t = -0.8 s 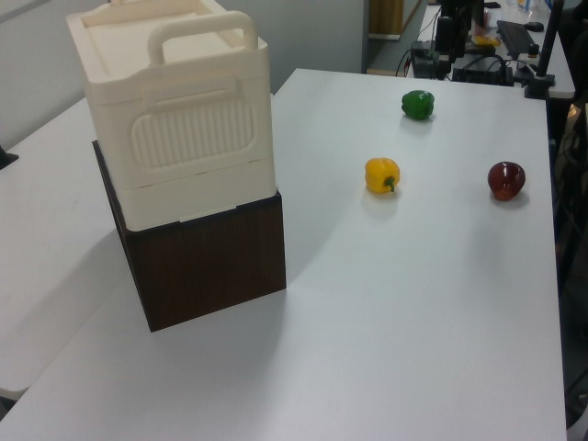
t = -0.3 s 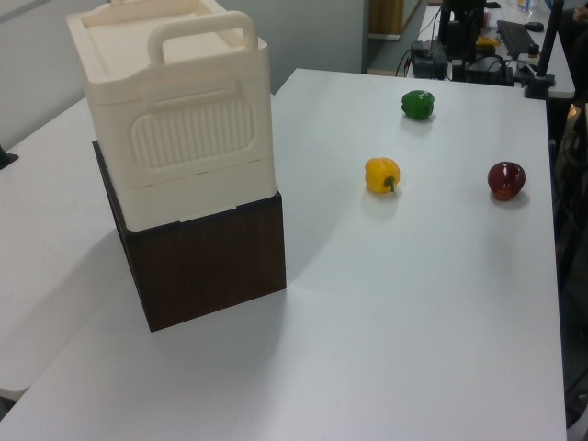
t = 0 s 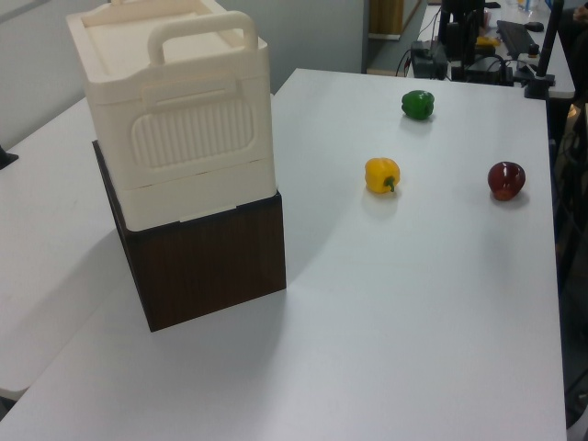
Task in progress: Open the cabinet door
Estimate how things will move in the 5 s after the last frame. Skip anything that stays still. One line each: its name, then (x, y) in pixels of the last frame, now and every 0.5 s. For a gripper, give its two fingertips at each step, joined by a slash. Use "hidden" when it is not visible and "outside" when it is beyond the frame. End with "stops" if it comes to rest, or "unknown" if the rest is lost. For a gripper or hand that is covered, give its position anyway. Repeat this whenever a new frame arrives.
gripper: (469, 65)/(458, 80) (456, 72)/(446, 84) (410, 74)/(409, 82) (362, 58)/(365, 67) (327, 73)/(331, 85) (289, 93)/(292, 106) (274, 109)/(276, 117) (269, 114)/(270, 118) (268, 104)/(270, 112) (277, 105)/(281, 114) (279, 107)/(283, 115)

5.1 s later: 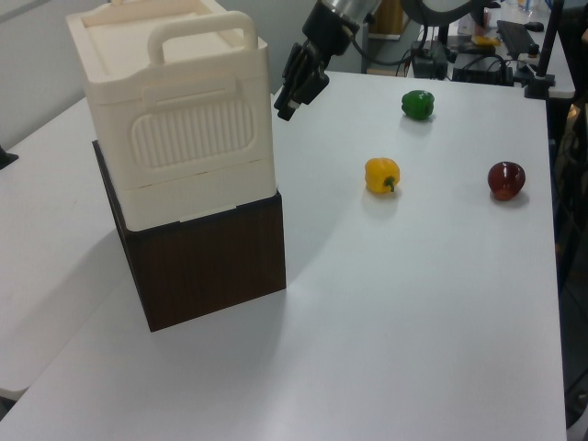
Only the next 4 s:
cream cabinet door: hidden hidden hidden (256, 92) (271, 85) (286, 76) (291, 71) stops
gripper: (278, 109)/(282, 118) (266, 112)/(269, 121) (266, 117)/(268, 120) (276, 114)/(277, 117) (313, 103)/(314, 106) (368, 71)/(373, 81) (405, 53)/(402, 70) (437, 41)/(427, 60) (460, 28)/(448, 45)

